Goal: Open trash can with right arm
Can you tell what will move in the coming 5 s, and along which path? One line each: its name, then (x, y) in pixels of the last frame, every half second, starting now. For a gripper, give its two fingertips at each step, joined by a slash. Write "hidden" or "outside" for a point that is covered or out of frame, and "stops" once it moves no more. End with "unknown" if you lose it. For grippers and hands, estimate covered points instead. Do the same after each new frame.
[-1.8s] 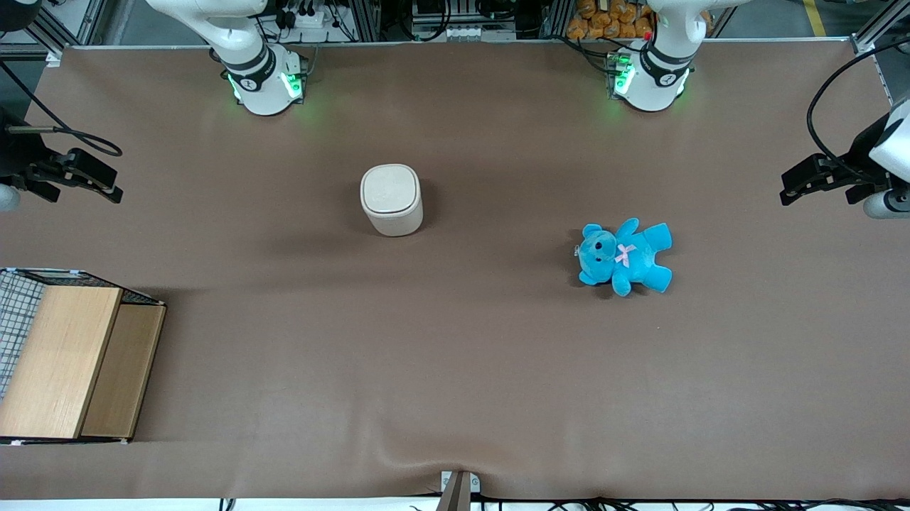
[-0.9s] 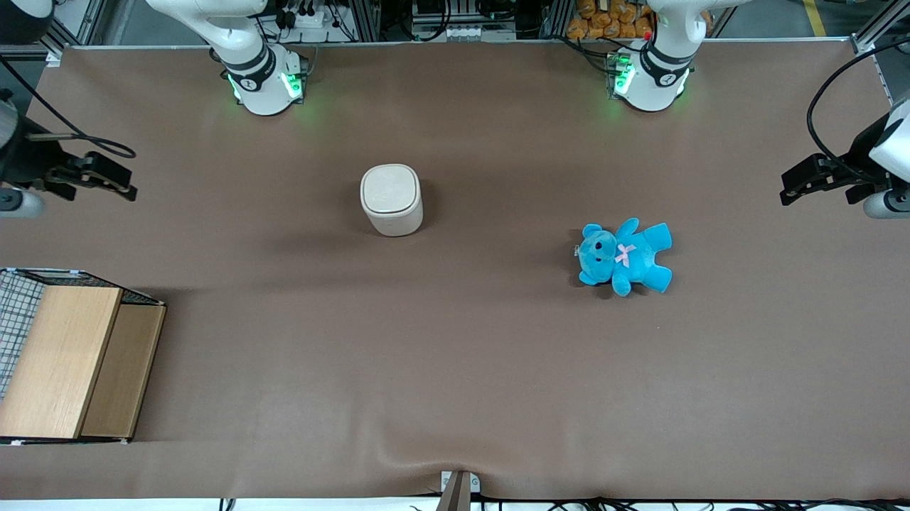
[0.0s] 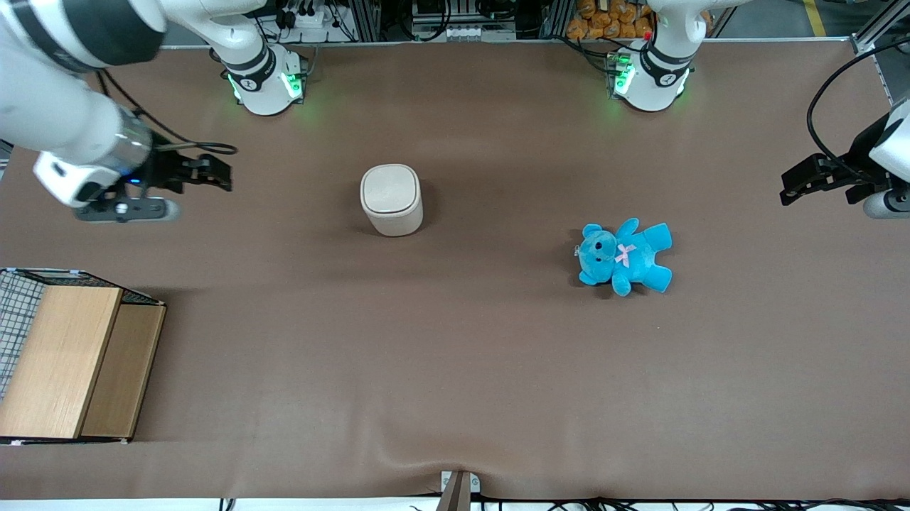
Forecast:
gripper: (184, 188)/(230, 186) (263, 192)/(284, 190) (327, 193)/(327, 193) (352, 196)/(352, 196) (360, 196)/(361, 196) (368, 196)/(368, 196) (372, 193)/(372, 193) (374, 192)/(374, 192) (367, 185)/(367, 185) (379, 175)/(383, 175) (346, 168)/(382, 171)

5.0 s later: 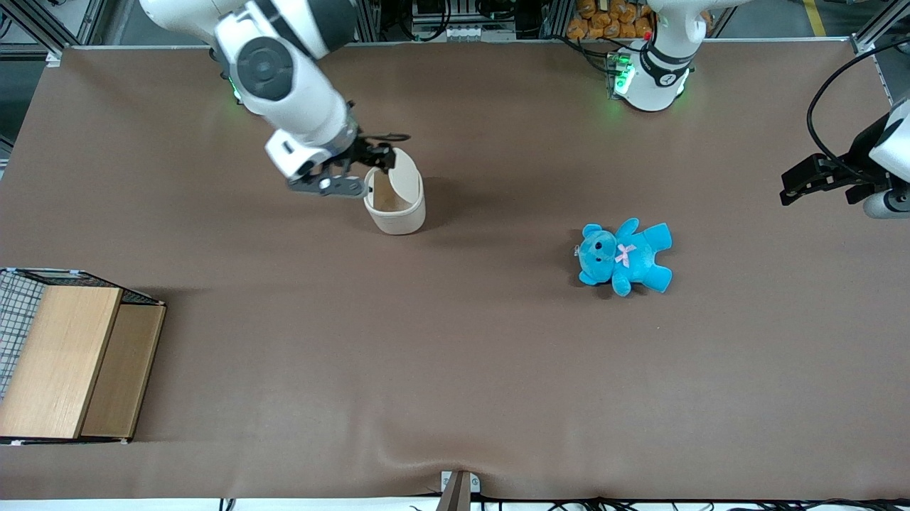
gripper: (350, 167)/(385, 170) (261, 194)/(306, 201) (206, 213)/(250, 215) (164, 220)/(212, 218) (147, 215)/(196, 213) (118, 204)/(169, 203) (72, 176)/(129, 177) (49, 187)/(105, 190) stops

